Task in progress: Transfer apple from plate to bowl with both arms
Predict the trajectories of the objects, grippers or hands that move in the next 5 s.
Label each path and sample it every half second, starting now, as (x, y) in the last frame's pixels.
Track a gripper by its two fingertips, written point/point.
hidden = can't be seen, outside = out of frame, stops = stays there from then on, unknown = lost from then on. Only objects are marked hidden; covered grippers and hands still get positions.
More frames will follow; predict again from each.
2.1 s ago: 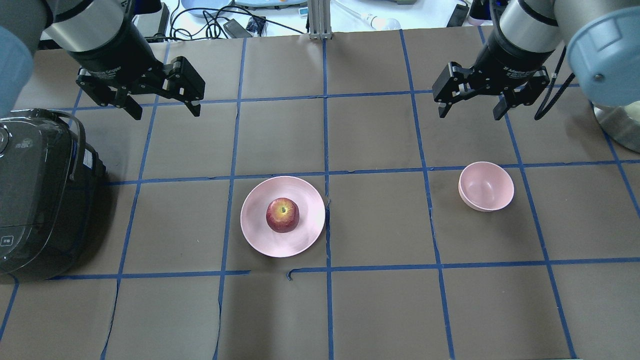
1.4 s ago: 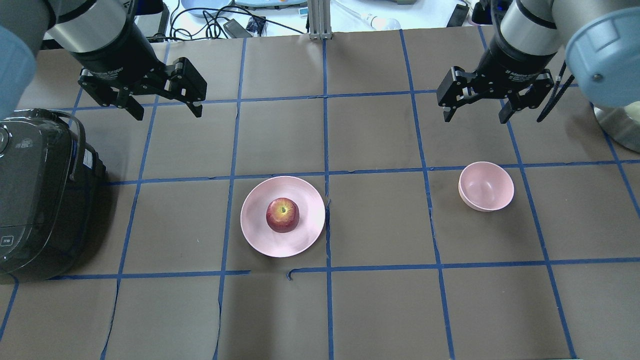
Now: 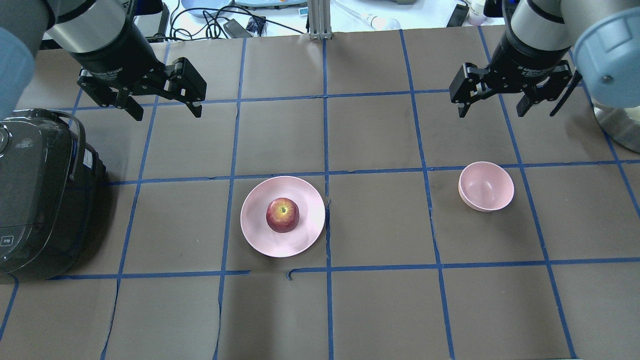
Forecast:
red apple: (283, 215) (283, 215) (283, 215) (283, 215) (283, 215) (283, 215) (283, 215) (283, 215) (282, 216) (283, 212) (283, 188)
robot's left gripper: (145, 117)/(198, 113) (145, 117)/(198, 113) (144, 118)/(198, 114) (141, 123)/(195, 118) (160, 131)/(211, 126) (224, 176)/(269, 170) (254, 206)/(293, 201) (263, 212)/(301, 209) (266, 216)/(301, 214) (268, 213)/(299, 211) (268, 188)/(300, 186)
robot's right gripper: (463, 113)/(517, 112) (465, 112)/(519, 111) (465, 112)/(519, 112) (466, 113)/(520, 112) (466, 114)/(520, 113) (474, 112)/(527, 112) (506, 116)/(557, 116) (499, 135)/(542, 134) (488, 159)/(526, 157) (486, 178)/(522, 177) (491, 188)/(512, 188)

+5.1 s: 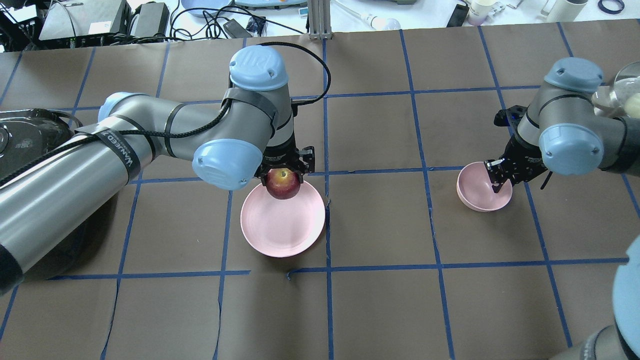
red apple: (283, 182) (282, 168) (282, 166) (282, 167) (285, 167) (305, 168) (351, 178) (380, 186) (380, 192) stops
pink bowl: (484, 187) (468, 173) (413, 169) (387, 183) (383, 192) stops
robot's left gripper: (268, 182)/(300, 179) (265, 167)/(300, 164) (265, 167)/(300, 164) (266, 169)/(300, 165) (267, 168)/(301, 165) (285, 169)/(317, 159) (339, 187)/(367, 169) (368, 195)/(393, 175) (368, 200)/(393, 181) (365, 197)/(396, 174) (339, 177)/(380, 160)
robot's right gripper: (494, 189)/(507, 188) (485, 176)/(487, 176) (434, 173)/(436, 174) (404, 193)/(406, 193) (403, 192)/(413, 193) (426, 138)/(467, 142) (465, 99)/(513, 104) (473, 92)/(523, 97) (476, 89)/(526, 94) stops

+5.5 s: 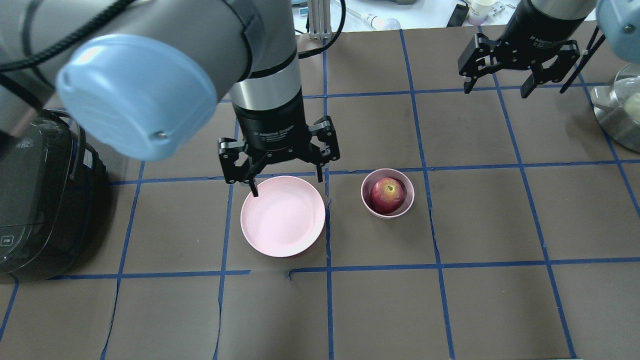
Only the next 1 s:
robot's left gripper: (262, 190)/(319, 177) (164, 137)/(223, 135) (143, 113)/(201, 112)
robot's right gripper: (468, 90)/(520, 94) (444, 99)/(497, 100) (445, 98)/(497, 99)

